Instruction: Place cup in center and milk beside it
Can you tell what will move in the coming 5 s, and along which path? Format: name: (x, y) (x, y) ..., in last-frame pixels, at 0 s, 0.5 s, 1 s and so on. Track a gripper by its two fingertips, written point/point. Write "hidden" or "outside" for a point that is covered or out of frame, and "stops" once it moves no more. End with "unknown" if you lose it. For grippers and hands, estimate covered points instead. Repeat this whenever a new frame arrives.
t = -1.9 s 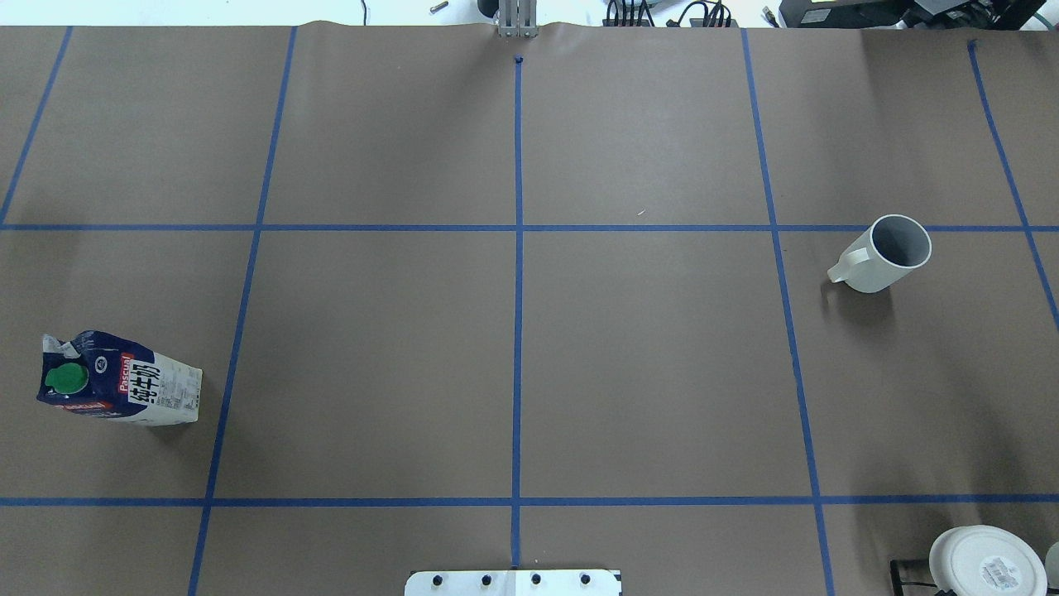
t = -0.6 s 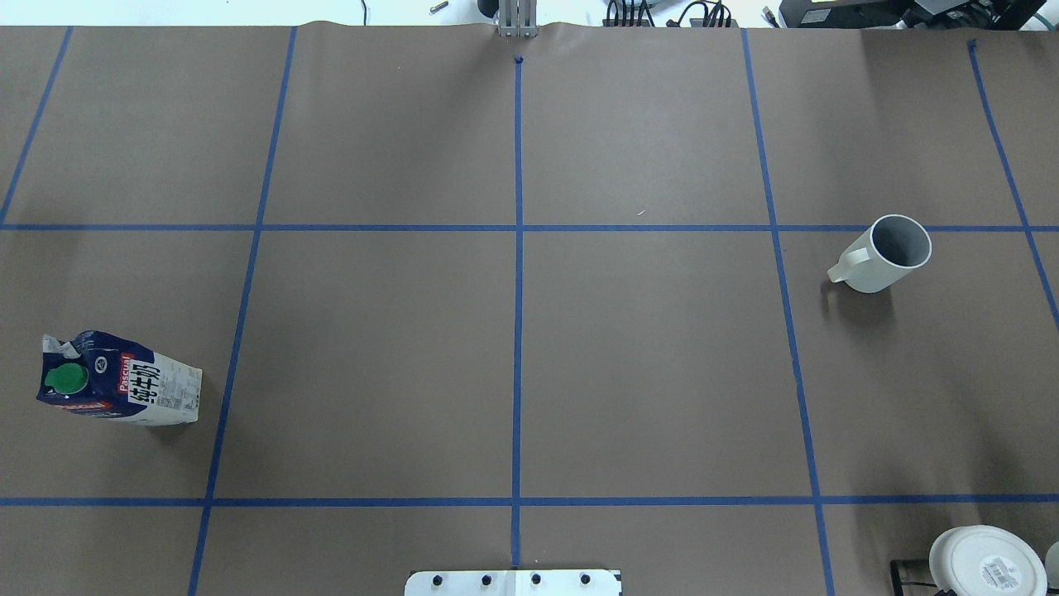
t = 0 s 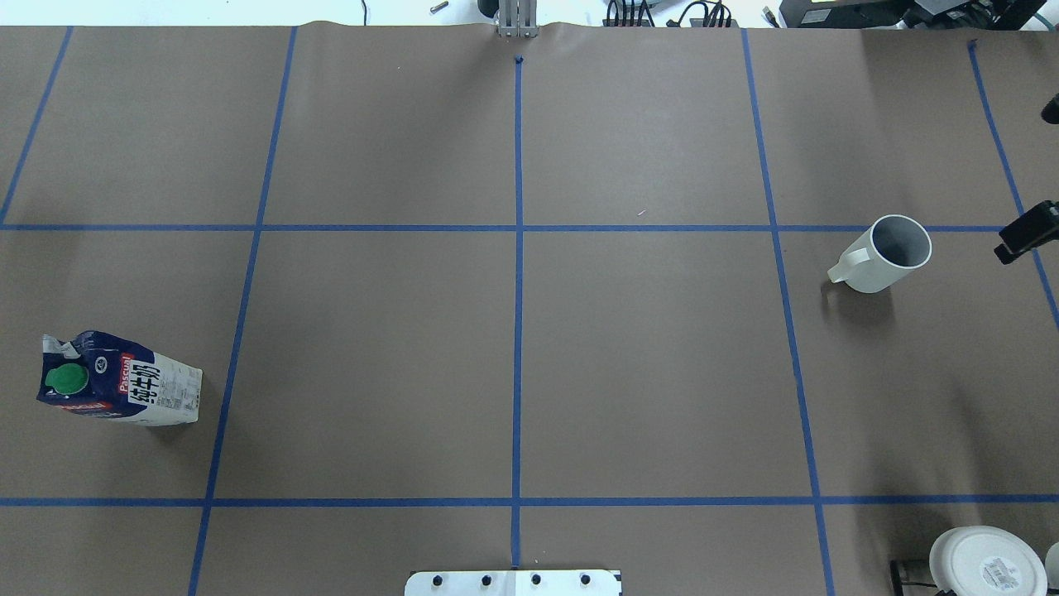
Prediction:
white mug: (882, 253) (882, 253) (882, 253) (868, 245) (842, 230) (811, 215) (645, 205) (539, 195) (518, 203) (516, 215) (516, 217)
robot's left gripper: outside outside outside outside outside outside outside outside outside outside outside/(35, 280)
robot's right gripper: (1007, 262)/outside (948, 243)/(1010, 233) (917, 259)/(975, 251) (913, 267)/(966, 259) (918, 257)/(927, 256) (850, 213)/(853, 213) (672, 204)/(675, 205) (564, 188)/(567, 188) (547, 211)/(550, 211) (521, 212)/(568, 218) (595, 156)/(660, 173)

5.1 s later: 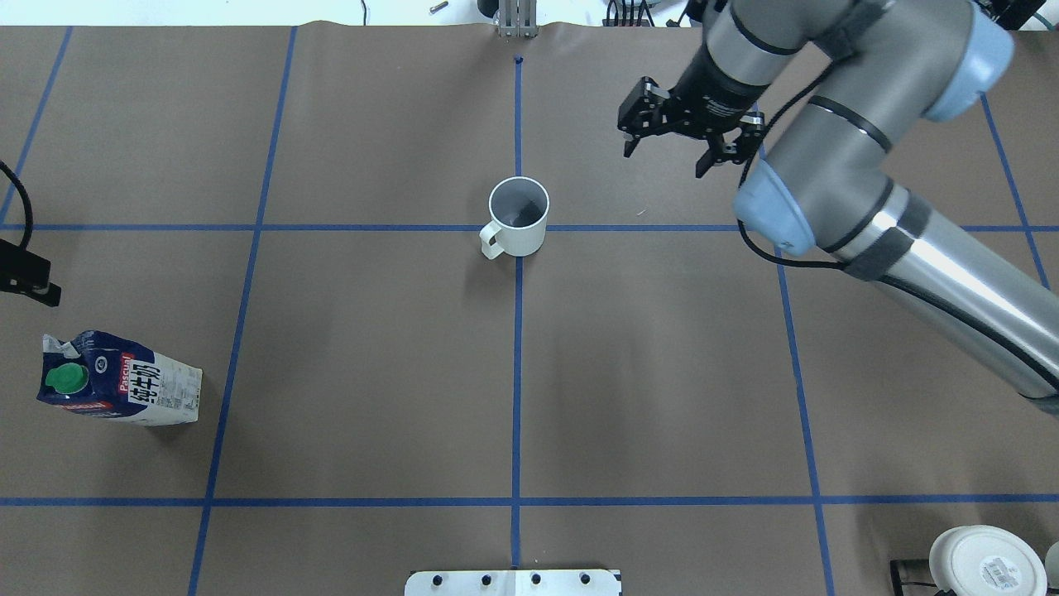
blue and white milk carton: (121, 379) (121, 379) (121, 379) (121, 379) (123, 380) (123, 370) (173, 306) (293, 206) (428, 176) (446, 178) (450, 177)
robot's left gripper: outside/(51, 295) (13, 343)/(96, 334) (36, 349)/(115, 342) (57, 355)/(133, 350) (72, 373)/(146, 367) (81, 363)/(125, 359) (125, 300)/(162, 295) (265, 182)/(302, 178) (403, 155)/(436, 155) (426, 160)/(458, 161) (410, 151)/(468, 152)
robot's right gripper: (627, 157)/(692, 176) (680, 173)/(746, 192) (693, 193)/(759, 211) (739, 194)/(805, 211) (778, 201)/(846, 217) (787, 200)/(855, 216) (834, 207)/(906, 222) (883, 223)/(958, 235) (891, 228)/(967, 239) stops

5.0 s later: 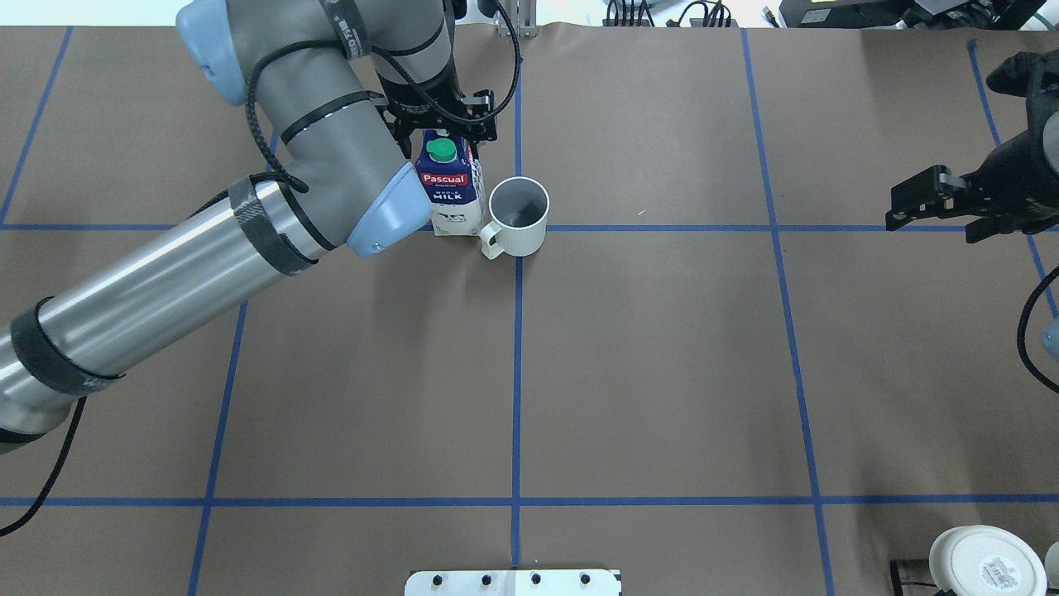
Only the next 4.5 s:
robot's left gripper: (413, 153)/(469, 154) (269, 151)/(347, 150) (41, 193)/(123, 203) outside outside outside outside outside outside outside/(3, 219)
robot's right gripper: (892, 229)/(968, 240) (907, 220)/(983, 230) (966, 214)/(1046, 214) (1017, 234)/outside (1035, 245)/outside (1035, 245)/outside (1033, 245)/outside (1032, 243)/outside (1029, 245)/outside (1021, 247)/outside

